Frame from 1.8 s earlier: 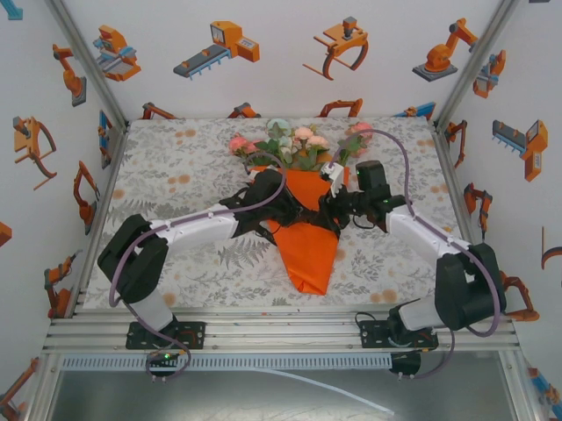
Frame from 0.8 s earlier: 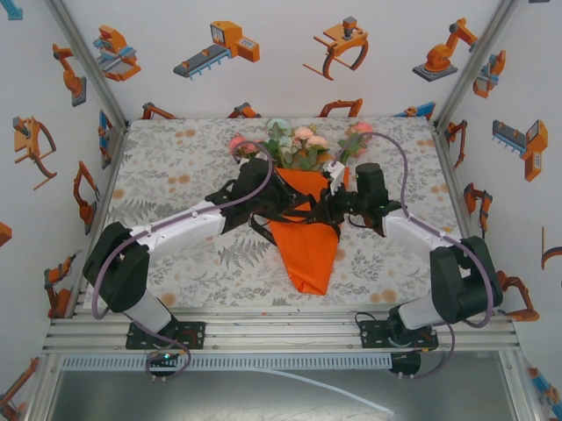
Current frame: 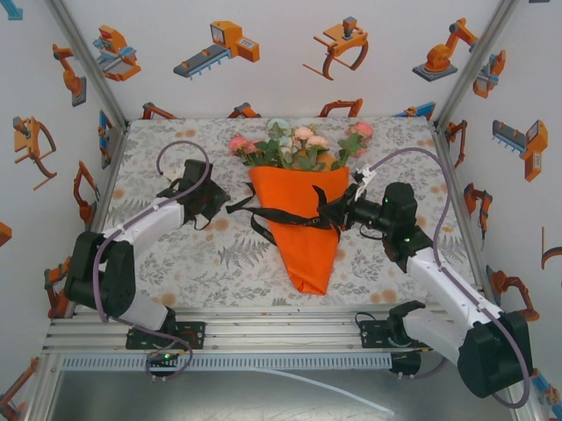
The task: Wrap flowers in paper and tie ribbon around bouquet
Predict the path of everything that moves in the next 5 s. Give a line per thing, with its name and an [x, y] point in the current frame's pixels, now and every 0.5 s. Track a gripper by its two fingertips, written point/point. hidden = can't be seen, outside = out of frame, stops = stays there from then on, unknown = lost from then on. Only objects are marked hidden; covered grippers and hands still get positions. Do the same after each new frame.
orange paper-wrapped flower bouquet: [301, 200] [301, 200] [301, 200] [301, 200] [301, 200] [301, 200] [301, 200] [301, 200] [301, 200] [300, 194] [298, 174]
black ribbon: [282, 217] [284, 216] [309, 214] [307, 219] [305, 225] [303, 230] [305, 229] [308, 228] [310, 227] [311, 221] [297, 222]
robot's left gripper: [208, 199]/[216, 189] [223, 205]/[224, 203] [214, 206]/[214, 206] [201, 218]/[201, 218] [199, 216]/[199, 216] [206, 198]/[206, 198] [204, 196]/[207, 194] [252, 201]/[267, 216] [261, 201]/[270, 217] [252, 190]/[252, 190] [204, 219]/[204, 219]
robot's right gripper: [322, 195]/[322, 195] [326, 192]/[326, 192] [401, 170]/[401, 170] [443, 187]/[443, 187] [421, 167]/[438, 190] [325, 245]/[334, 222] [329, 246]/[329, 246] [327, 238]/[327, 238] [325, 239]/[325, 239] [341, 206]/[341, 206] [390, 220]/[390, 220]

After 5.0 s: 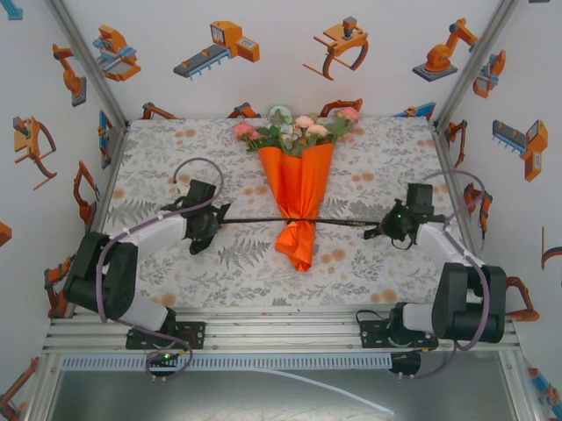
orange paper-wrapped flower bouquet: [298, 174] [296, 182] stops
black ribbon: [297, 222] [312, 232] [302, 232] [303, 230] [304, 228] [300, 230] stops
robot's left gripper: [205, 219]/[205, 219] [185, 229]/[185, 229] [206, 206]/[206, 206] [236, 190]/[236, 190] [236, 186]/[236, 186] [218, 190]/[231, 192] [220, 188]/[233, 181] [232, 191]/[240, 184] [238, 187]/[238, 187] [245, 185]/[245, 185] [249, 182]/[249, 182]
robot's right gripper: [389, 219]/[389, 219] [410, 237]/[410, 237] [407, 204]/[413, 212] [302, 197]/[319, 191] [246, 203]/[257, 192] [252, 191]/[252, 191] [255, 192]/[255, 192] [254, 194]/[254, 194] [255, 197]/[258, 193] [369, 167]/[382, 173] [375, 219]/[388, 225]

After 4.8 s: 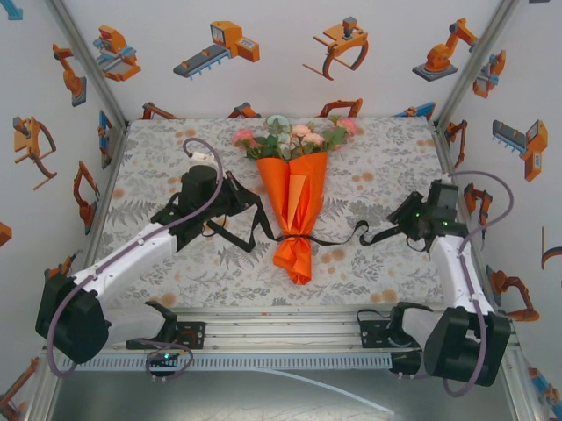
robot's left gripper: [249, 183]/[249, 183] [251, 183]/[251, 183] [253, 182]/[253, 182] [252, 184]/[252, 184] [251, 184]/[251, 184] [257, 187]/[257, 187] [260, 189]/[260, 189] [260, 190]/[260, 190] [262, 189]/[262, 189] [266, 185]/[266, 185] [248, 182]/[261, 180]
robot's right gripper: [400, 208]/[409, 217] [364, 224]/[379, 227] [362, 217]/[379, 222] [360, 213]/[371, 216] [364, 213]/[364, 213] [317, 189]/[317, 189] [262, 189]/[272, 187] [283, 187]/[294, 184] [270, 210]/[280, 202] [267, 197]/[271, 192] [283, 211]/[283, 211]

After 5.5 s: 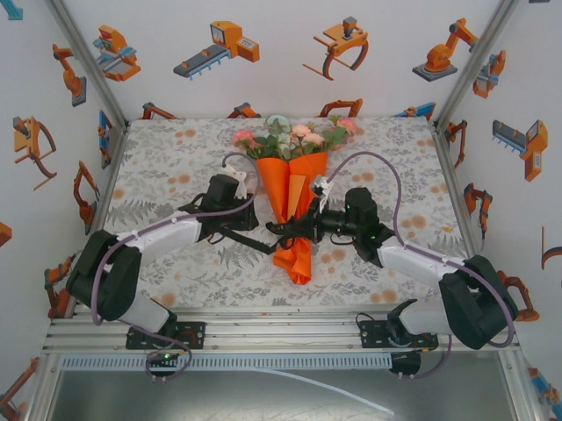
robot's left gripper: [247, 208]/[257, 209] [265, 212]/[274, 215] [275, 207]/[275, 207] [266, 192]/[266, 192] [283, 217]/[283, 217] [300, 234]/[306, 231] [294, 230]/[305, 229] [280, 216]/[291, 215] [254, 208]/[266, 203] [255, 228]/[270, 231] [265, 237]/[270, 238]
robot's right gripper: [289, 215]/[289, 215] [290, 218]/[290, 218] [290, 218]/[290, 218] [293, 200]/[293, 200] [297, 201]/[297, 201] [298, 203]/[298, 203] [296, 206]/[296, 206] [294, 208]/[294, 208] [293, 215]/[293, 215] stops

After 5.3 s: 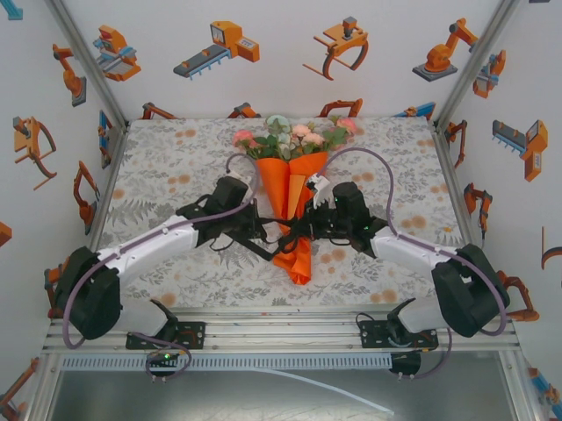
robot's left gripper: [263, 219]/[263, 219] [291, 224]/[292, 223] [296, 244]/[306, 239] [277, 254]/[291, 250] [271, 251]/[286, 249] [257, 238]/[273, 238] [256, 211]/[267, 199] [265, 210]/[272, 201] [269, 202]/[269, 202] [263, 196]/[263, 196] [262, 195]/[262, 195]
robot's right gripper: [293, 215]/[293, 215] [295, 211]/[295, 211] [296, 211]/[296, 211] [294, 213]/[294, 213] [294, 213]/[294, 213] [294, 214]/[294, 214] [282, 219]/[282, 219] [275, 213]/[275, 213] [272, 212]/[277, 208] [275, 225]/[285, 224] [264, 247]/[276, 250]

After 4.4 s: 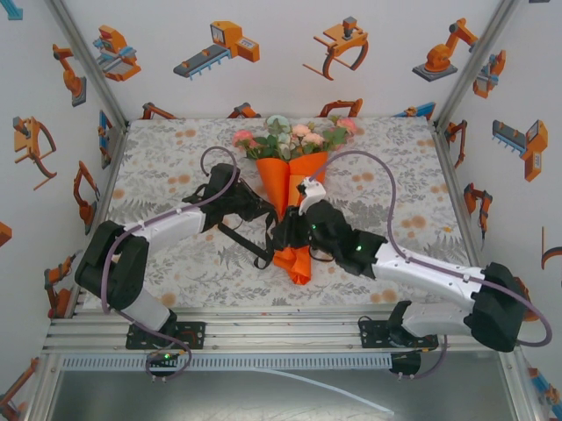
black ribbon: [280, 239] [282, 238] [282, 238] [283, 237] [287, 236] [290, 235] [294, 242] stops
robot's left gripper: [263, 197]/[263, 197] [263, 195]/[263, 195] [261, 196]/[261, 196] [259, 197]/[259, 197] [260, 193]/[260, 193] [255, 197]/[255, 197] [242, 227]/[248, 223] [252, 189]/[265, 188] [291, 207]/[300, 212] [299, 217]/[305, 221] [302, 210]/[306, 212]
robot's right gripper: [277, 215]/[287, 214] [262, 244]/[274, 247] [267, 252]/[275, 256] [272, 255]/[272, 255] [280, 237]/[280, 237] [311, 232]/[311, 232] [298, 242]/[298, 242] [303, 240]/[303, 240] [304, 246]/[304, 246] stops

